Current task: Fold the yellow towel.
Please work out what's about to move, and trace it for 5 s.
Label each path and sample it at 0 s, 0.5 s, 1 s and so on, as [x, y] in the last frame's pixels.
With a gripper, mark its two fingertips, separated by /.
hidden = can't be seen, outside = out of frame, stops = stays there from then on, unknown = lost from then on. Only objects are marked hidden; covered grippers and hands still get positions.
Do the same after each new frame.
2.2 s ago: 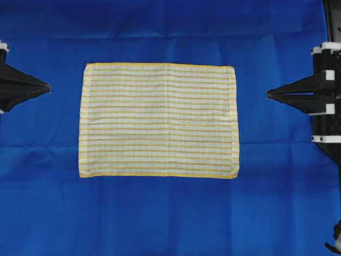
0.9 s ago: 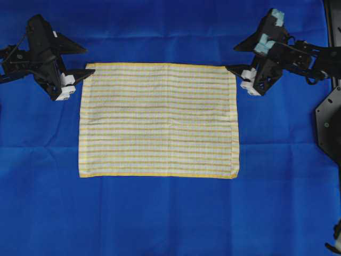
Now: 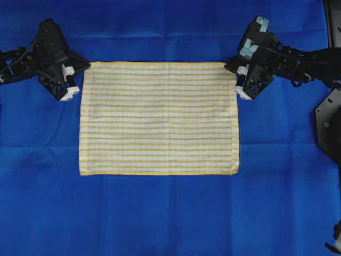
yellow checked towel: [159, 118] [159, 116] [159, 117] [159, 126] [158, 140] [158, 144] [158, 144] [158, 144] [158, 144] [157, 143] [157, 139]
robot's left gripper: [86, 64]/[87, 67] [85, 59]/[86, 62] [84, 59]/[85, 62] [83, 96]/[83, 98] [75, 139]/[75, 142] [75, 149]/[75, 152] [77, 140]/[75, 163] [83, 111]/[85, 139] [89, 104]/[93, 130] [85, 117]/[85, 120] [85, 117]/[85, 120]
robot's right gripper: [227, 67]/[229, 63] [226, 59]/[229, 55] [229, 62]/[232, 59] [231, 94]/[233, 90] [233, 139]/[233, 134] [232, 152]/[233, 147] [232, 172]/[233, 145] [227, 139]/[234, 113] [225, 129]/[235, 104] [229, 122]/[232, 116] [229, 121]/[230, 117]

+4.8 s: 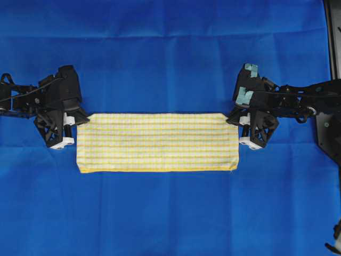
yellow checked towel: [157, 142] [157, 134] [157, 123] [165, 110] [173, 97] [184, 100] [186, 102] [185, 103] [185, 104] [180, 106] [174, 108]
robot's left gripper: [85, 117]/[86, 120] [88, 112]/[88, 115] [86, 109]/[87, 113] [103, 151]/[103, 155] [137, 177]/[137, 181] [184, 191]/[183, 195] [220, 182]/[219, 186] [226, 176]/[225, 180] [179, 169]/[178, 173] [164, 173]/[164, 177] [163, 165]/[158, 188]
robot's right gripper: [229, 121]/[231, 117] [230, 117]/[231, 113] [228, 110]/[229, 105] [217, 56]/[219, 52] [200, 28]/[202, 25] [193, 23]/[196, 19] [214, 16]/[217, 12] [221, 16]/[224, 13] [177, 20]/[180, 17] [159, 29]/[161, 25] [154, 37]/[161, 26]

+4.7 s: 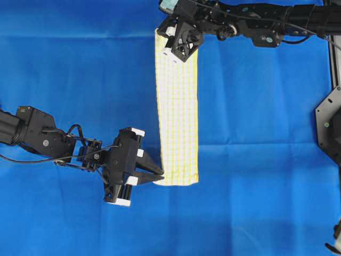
yellow checked towel: [178, 107] [171, 109] [169, 109] [169, 109] [169, 109] [169, 108] [169, 104] [168, 99] [168, 102] [168, 115] [167, 129]
robot's left gripper: [163, 173]/[162, 178] [159, 162]/[154, 185] [150, 108]/[148, 135] [143, 75]/[146, 106] [143, 45]/[151, 76] [142, 23]/[154, 47] [151, 31]/[153, 35] [151, 29]/[152, 32] [151, 27]/[152, 31] [147, 79]/[148, 82] [147, 136]/[147, 140]
robot's right gripper: [158, 30]/[160, 27] [153, 43]/[167, 21] [190, 42]/[204, 20] [205, 71]/[215, 46] [193, 56]/[208, 31] [187, 45]/[204, 26] [191, 36]/[197, 32] [191, 32]/[195, 29] [192, 27]/[196, 23] [191, 71]/[194, 67] [189, 121]/[191, 116]

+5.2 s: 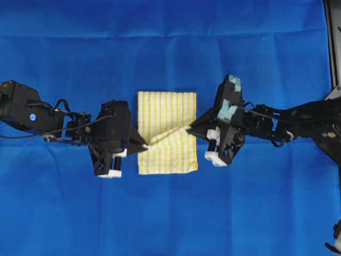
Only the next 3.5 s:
robot's left gripper: [146, 145]/[146, 148] [148, 156]/[148, 160] [148, 151]/[146, 162] [140, 143]/[137, 166] [106, 132]/[101, 157] [68, 122]/[61, 148] [49, 119]/[42, 145] [48, 120]/[41, 145]
robot's right gripper: [189, 130]/[191, 126] [190, 145]/[192, 140] [188, 152]/[191, 143] [191, 166]/[196, 138] [236, 156]/[234, 125] [267, 145]/[263, 114] [272, 144]/[269, 114] [272, 144]/[269, 114]

